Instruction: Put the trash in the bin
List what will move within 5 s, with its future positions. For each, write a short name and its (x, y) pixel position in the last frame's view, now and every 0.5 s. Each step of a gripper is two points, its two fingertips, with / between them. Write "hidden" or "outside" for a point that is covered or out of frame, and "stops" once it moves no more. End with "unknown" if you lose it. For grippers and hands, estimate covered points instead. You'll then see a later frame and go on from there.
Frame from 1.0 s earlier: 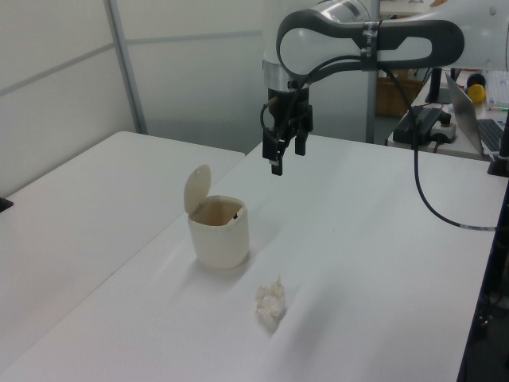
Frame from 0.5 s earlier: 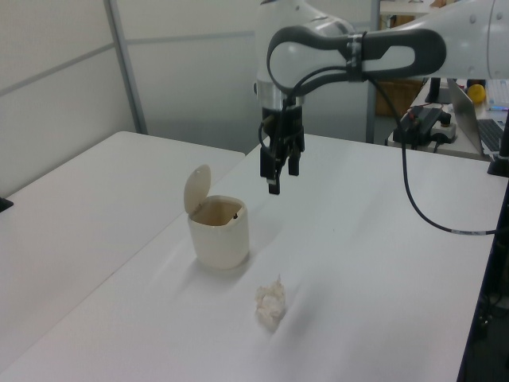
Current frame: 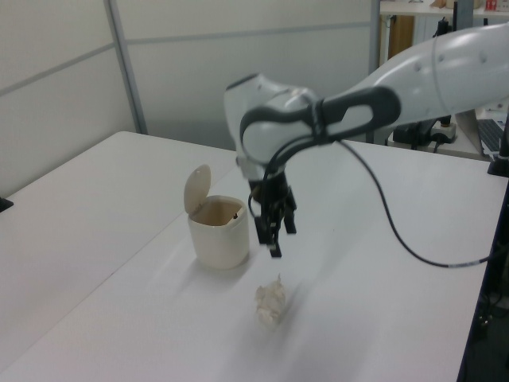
crumpled white tissue: (270, 302) (271, 303) (266, 283) (255, 237) (237, 183) hidden hidden hidden hidden hidden hidden
gripper: (292, 232)/(278, 254) (284, 272)/(276, 291) (277, 288)/(276, 291) (265, 243)/(265, 244) (251, 174)/(250, 175) (236, 195)/(229, 198) (250, 176)/(231, 186) (299, 141)/(278, 154) (325, 134)/(306, 152) (329, 134)/(313, 155) (329, 134)/(313, 155)

